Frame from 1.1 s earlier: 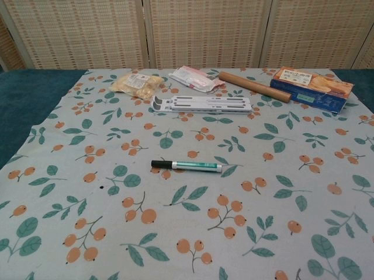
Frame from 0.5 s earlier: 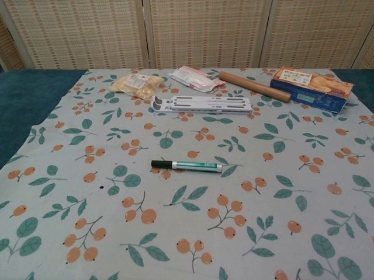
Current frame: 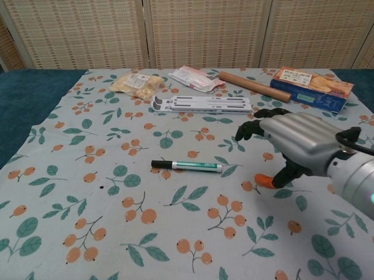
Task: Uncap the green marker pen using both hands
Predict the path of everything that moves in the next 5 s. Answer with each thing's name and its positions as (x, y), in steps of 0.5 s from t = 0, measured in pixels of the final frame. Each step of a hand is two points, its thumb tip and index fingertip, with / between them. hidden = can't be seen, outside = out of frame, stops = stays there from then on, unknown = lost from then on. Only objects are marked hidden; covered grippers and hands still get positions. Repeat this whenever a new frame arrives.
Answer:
green marker pen: (195, 167) (195, 167) (195, 167) (195, 168) (196, 170) (195, 163) (198, 154) (199, 152) (195, 154) (194, 156) (193, 157)
black marker cap: (162, 164) (162, 164) (162, 164) (162, 166) (162, 171) (161, 163) (162, 155) (162, 151) (157, 153) (155, 154) (154, 155)
left robot hand: outside outside outside outside outside outside outside (77, 163)/(94, 138) (129, 166)/(140, 144) (142, 161)/(148, 147) (147, 162)/(152, 148)
right robot hand: (256, 177)/(237, 139) (222, 173)/(210, 149) (203, 172)/(196, 156) (203, 175)/(198, 162) (203, 176)/(200, 165) (201, 169)/(199, 158) (205, 161)/(202, 150) (207, 159)/(203, 147) (202, 162)/(199, 150) (199, 164)/(197, 152) (198, 165)/(195, 153)

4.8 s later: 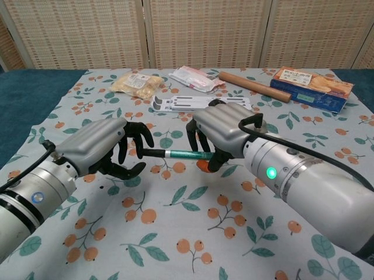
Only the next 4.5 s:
green marker pen: (192, 155) (194, 159) (196, 160) (196, 156) (199, 152) (209, 159) (221, 175) (223, 170) (218, 156) (217, 154)
black marker cap: (154, 153) (154, 157) (157, 153) (154, 146) (153, 146) (141, 154) (140, 163) (144, 166) stops
left robot hand: (144, 164)/(152, 146) (150, 160)/(152, 151) (154, 157)/(155, 149) (151, 151)/(153, 142) (150, 150)/(152, 140) (138, 158)/(139, 149) (127, 166)/(136, 141) (116, 159)/(131, 115) (108, 150)/(123, 97) outside
right robot hand: (198, 163)/(196, 151) (198, 167)/(194, 155) (193, 167)/(193, 154) (192, 162)/(194, 150) (196, 158)/(199, 147) (210, 165)/(213, 155) (230, 178)/(231, 167) (261, 176)/(243, 145) (282, 168)/(246, 116) outside

